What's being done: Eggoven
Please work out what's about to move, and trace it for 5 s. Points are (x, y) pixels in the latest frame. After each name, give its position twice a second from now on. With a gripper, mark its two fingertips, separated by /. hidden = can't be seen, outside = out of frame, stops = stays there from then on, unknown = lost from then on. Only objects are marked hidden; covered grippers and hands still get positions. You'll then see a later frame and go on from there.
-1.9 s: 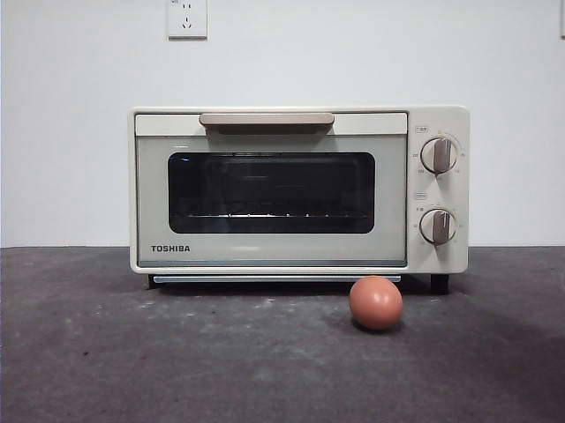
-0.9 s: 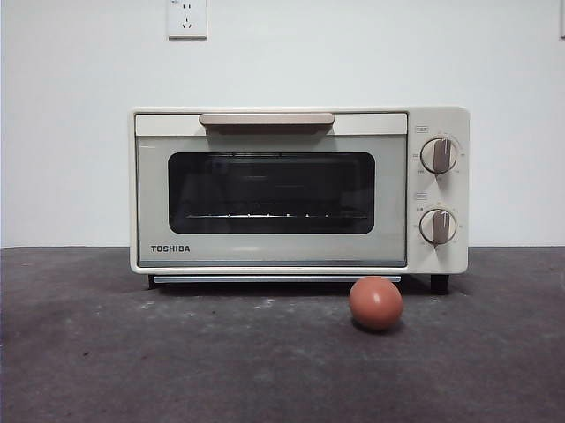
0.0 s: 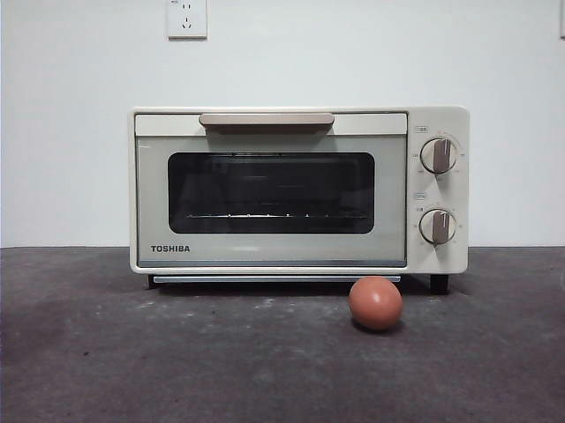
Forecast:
brown egg: (376, 303) (376, 303) (376, 303) (378, 303) (408, 198) (460, 54) (502, 8) (513, 2) (512, 1) (497, 17) (425, 96)
toaster oven door with glass window: (271, 189) (271, 189) (271, 189) (271, 189) (271, 189) (271, 189) (271, 189) (271, 188) (271, 188) (266, 250) (263, 289)
left gripper: outside outside outside outside outside (161, 45)/(166, 39) (226, 94)/(231, 88) (251, 116)/(257, 111) (275, 118)/(282, 113) (293, 115)/(300, 109) (183, 69)/(192, 61)
right gripper: outside (405, 138)/(465, 170) (340, 286)/(403, 297) (344, 312)/(404, 318) (373, 206)/(431, 214) (421, 59)/(482, 77) (460, 12)/(523, 35) (471, 3)/(536, 26) (471, 2)/(535, 24) (457, 21)/(521, 38) (392, 101)/(447, 113)

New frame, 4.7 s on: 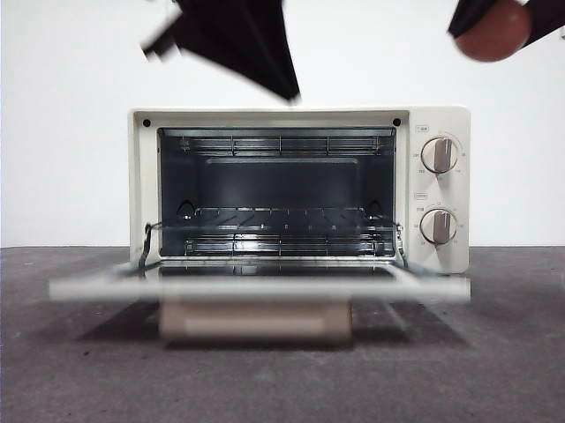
brown egg: (491, 27) (383, 139) (343, 197) (343, 206) (343, 207) (343, 207) (343, 207) (343, 207) (342, 196) (337, 195) (335, 198)
toaster oven door with glass window: (263, 289) (263, 290) (263, 290) (263, 290) (263, 290) (263, 290) (263, 290) (263, 289) (267, 236) (270, 198) (271, 189)
left gripper: (290, 101)/(298, 95) (116, 48)/(125, 39) (38, 28)/(48, 18) (33, 28)/(42, 18) (33, 30)/(44, 19) (70, 92)/(77, 83) (86, 234)/(90, 226) (99, 310)/(104, 303) (121, 268)/(124, 261) (136, 196)/(138, 190) (133, 135)/(134, 128)
right gripper: (451, 34)/(515, 49) (354, 144)/(403, 153) (318, 201)/(361, 205) (318, 209)/(363, 212) (320, 193)/(364, 199) (355, 45)/(402, 68) outside outside outside outside outside

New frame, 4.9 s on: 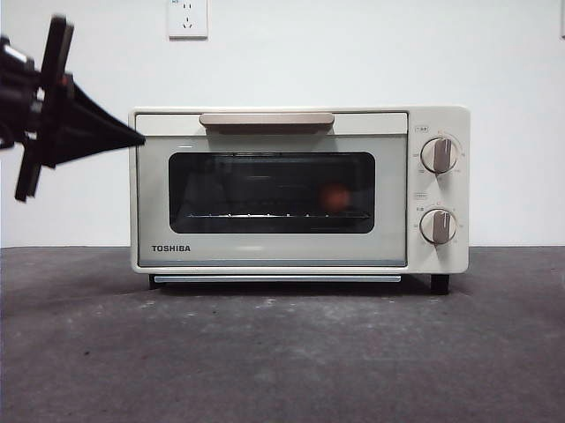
left gripper: (144, 145)/(145, 137) (90, 99)/(93, 90) (41, 60)/(45, 49) (17, 50)/(22, 39) (16, 54)/(22, 43) (14, 53)/(20, 42) outside outside outside outside outside
right gripper: outside outside (452, 34)/(479, 52) (460, 51)/(467, 56) (466, 53)/(473, 58) (466, 53)/(473, 58) (466, 53)/(473, 58) (466, 53)/(473, 58) (466, 53)/(473, 58) (466, 53)/(473, 58) (525, 22)/(532, 28)

